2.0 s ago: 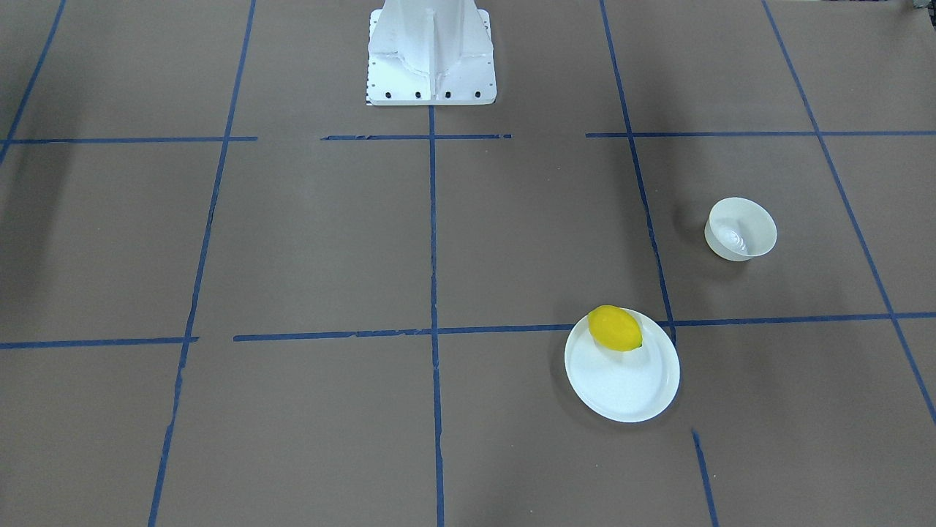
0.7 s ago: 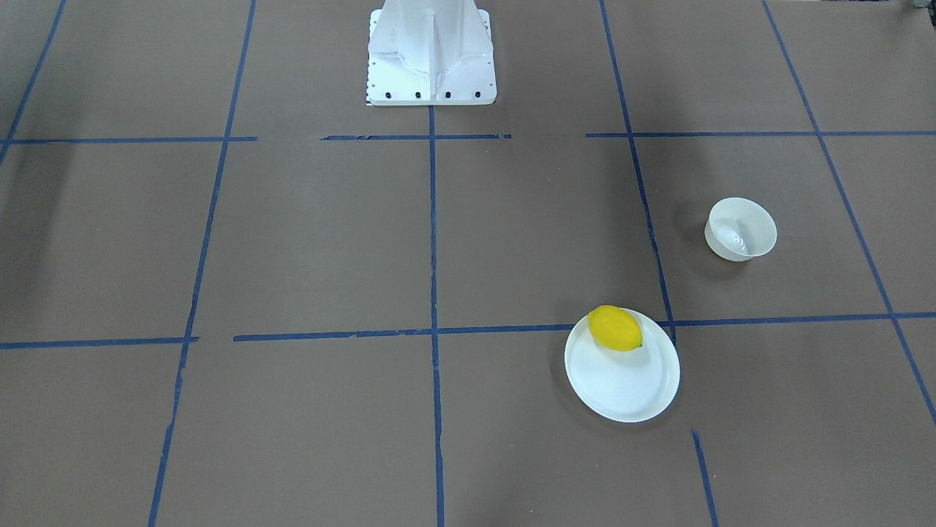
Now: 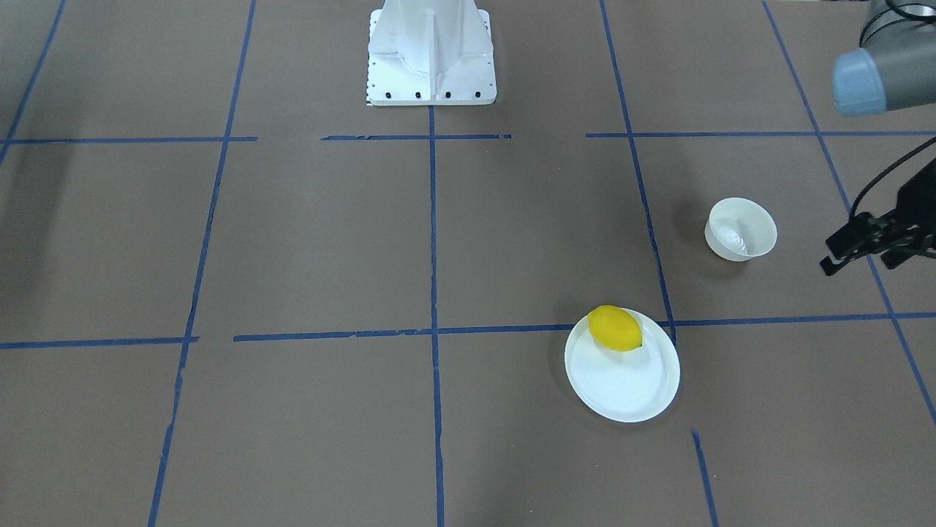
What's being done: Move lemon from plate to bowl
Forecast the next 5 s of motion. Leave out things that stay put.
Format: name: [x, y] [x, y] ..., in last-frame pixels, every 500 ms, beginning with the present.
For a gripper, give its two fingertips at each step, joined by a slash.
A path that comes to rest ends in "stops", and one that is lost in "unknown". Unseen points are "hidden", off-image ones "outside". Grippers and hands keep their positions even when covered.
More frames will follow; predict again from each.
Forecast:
yellow lemon: [616, 328] [616, 328] [616, 328] [616, 328] [616, 328] [616, 328] [636, 313] [660, 295] [689, 277] [731, 255] [772, 234]
black robot gripper: [831, 266]/[892, 261] [715, 323]/[774, 302] [650, 347]/[703, 328] [612, 354]/[660, 340] [604, 348]/[646, 334] [604, 343]/[641, 330] [623, 323]/[660, 312] [644, 300]/[682, 291] [671, 277]/[709, 270] [712, 255]/[751, 249] [752, 232]/[793, 227]

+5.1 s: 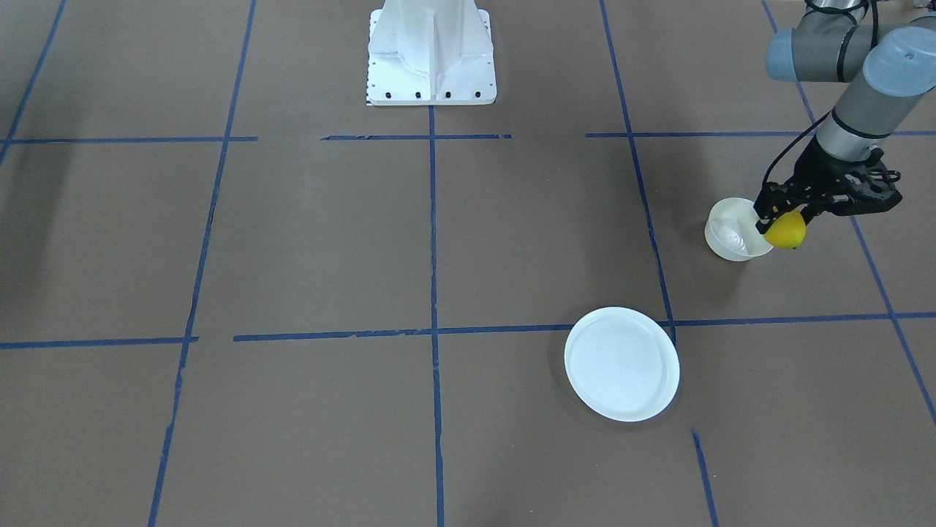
yellow lemon: [784, 228] [770, 226] [755, 225] [740, 225] [730, 225] stops
black robot gripper: [763, 225]/[804, 221] [749, 223]/[790, 219] [740, 219]/[784, 216] [736, 212]/[783, 213] [765, 209]/[818, 213] outside outside outside outside outside outside

